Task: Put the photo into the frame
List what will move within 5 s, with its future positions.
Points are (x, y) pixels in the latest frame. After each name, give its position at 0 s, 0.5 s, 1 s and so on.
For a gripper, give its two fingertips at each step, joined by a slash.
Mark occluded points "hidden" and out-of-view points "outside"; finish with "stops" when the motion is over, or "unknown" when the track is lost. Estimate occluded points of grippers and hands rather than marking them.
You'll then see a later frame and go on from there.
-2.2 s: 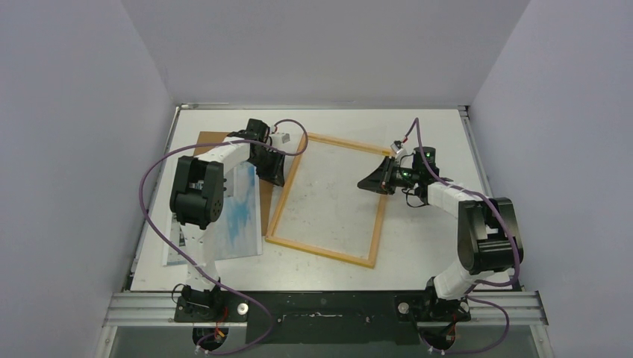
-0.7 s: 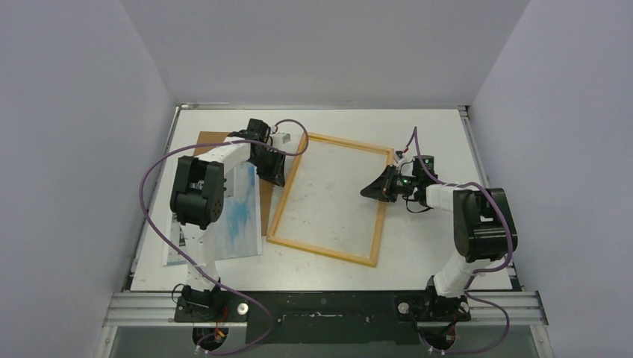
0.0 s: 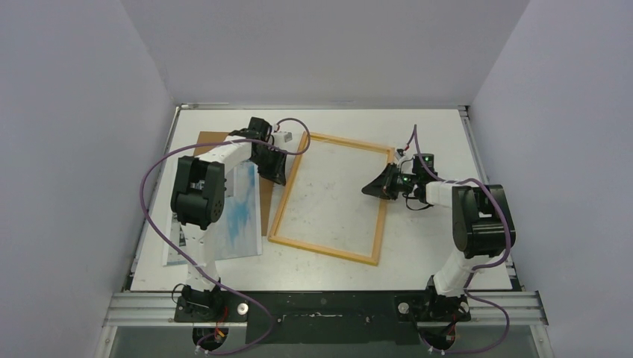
robot's right gripper: (362, 190)/(363, 191) (362, 190)/(363, 191) (360, 191)/(367, 195) (356, 188)/(372, 193) (353, 188)/(376, 193) (357, 190)/(382, 194) (360, 189)/(386, 192) (366, 185)/(387, 187) (374, 184)/(395, 187) (376, 187)/(381, 187) (370, 208)/(373, 208)

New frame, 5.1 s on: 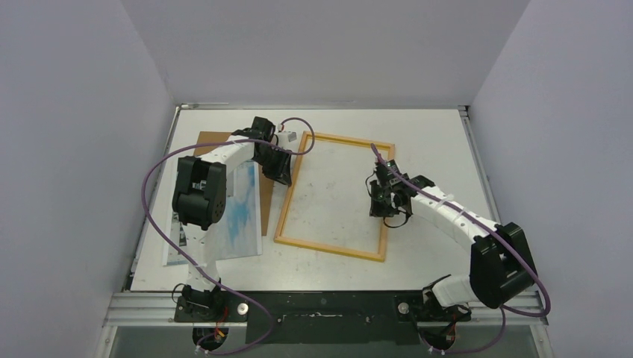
robot's left gripper: (287, 183)/(291, 184) (287, 183)/(291, 184) (287, 185)/(291, 186) (289, 188)/(293, 189) (277, 168)/(284, 169) (168, 178)/(184, 178) (158, 233)/(186, 229) (159, 243)/(183, 240) (161, 244)/(182, 242) (173, 243)/(189, 241) (176, 228)/(190, 227)
robot's right gripper: (371, 215)/(374, 215) (374, 236)/(377, 236) (374, 236)/(378, 236) (377, 230)/(382, 230) (346, 187)/(360, 187) (262, 197)/(278, 192) (258, 209)/(272, 205) (257, 213)/(269, 210) (260, 220)/(269, 218) stops

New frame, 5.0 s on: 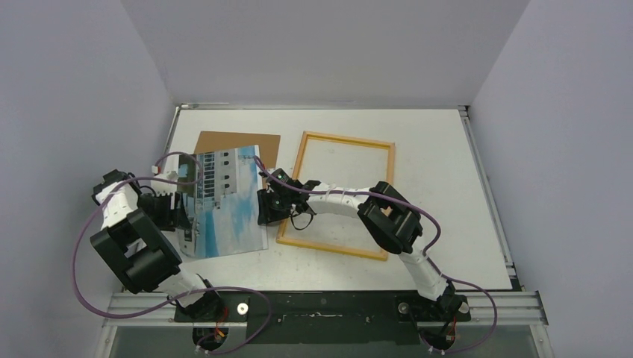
blue photo with white back: (219, 202) (219, 203) (220, 196) (224, 162) (221, 147) (221, 153) (220, 159) (233, 154) (257, 142) (291, 138) (333, 158)
robot's left gripper: (177, 229)/(191, 227) (176, 237)/(185, 236) (178, 226)/(179, 226) (189, 174)/(190, 174) (211, 159)/(212, 159) (212, 156)/(213, 156) (210, 153)/(210, 152) (185, 132)/(213, 126) (177, 122)/(207, 119) (181, 133)/(210, 130) (185, 138)/(213, 135)
robot's right gripper: (259, 223)/(266, 221) (260, 223)/(265, 222) (256, 222)/(269, 218) (262, 190)/(287, 175) (261, 216)/(279, 188) (235, 212)/(253, 183) (239, 183)/(241, 179) (249, 162)/(251, 160) (283, 137)/(285, 136) (309, 121)/(311, 120) (380, 132)/(382, 133)

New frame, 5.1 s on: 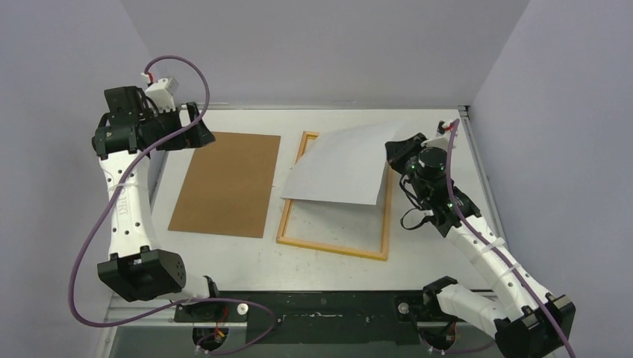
blue photo with white back: (344, 164) (357, 176) (366, 186) (369, 193) (367, 199) (366, 206) (366, 206) (366, 206) (366, 209) (365, 217) (362, 221)
robot's left gripper: (187, 140)/(214, 137) (212, 154)/(239, 155) (236, 170)/(261, 178) (256, 175)/(279, 190) (274, 173)/(290, 200) (272, 172)/(287, 200) (249, 158)/(271, 182) (246, 152)/(270, 174) stops
robot's right gripper: (388, 143)/(389, 144) (411, 168)/(412, 169) (416, 186)/(417, 187) (424, 193)/(425, 195) (391, 201)/(402, 209) (378, 170)/(404, 176) (388, 157)/(406, 161) (388, 161)/(403, 166) (385, 171)/(396, 175) (389, 184)/(398, 187) (393, 184)/(397, 186)

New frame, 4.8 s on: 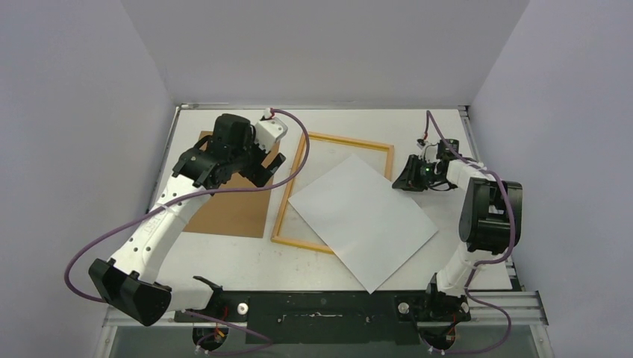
blue photo with white back: (363, 221) (360, 222) (360, 214) (356, 225) (356, 233) (356, 233) (356, 233) (356, 235) (354, 242) stops
robot's left gripper: (245, 150)/(270, 173) (246, 152)/(271, 174) (247, 152)/(271, 174) (248, 153)/(272, 174) (248, 160)/(272, 181) (249, 160)/(273, 180) (248, 160)/(273, 179) (248, 158)/(272, 176) (247, 155)/(272, 173) (246, 154)/(272, 171) (254, 169)/(277, 186)
robot's right gripper: (393, 186)/(396, 187) (388, 183)/(392, 184) (383, 172)/(385, 173) (386, 151)/(387, 152) (386, 172)/(406, 180) (395, 177)/(415, 188) (389, 190)/(410, 202) (378, 196)/(396, 208) (383, 207)/(396, 214) (384, 207)/(393, 212) (376, 213)/(382, 216)

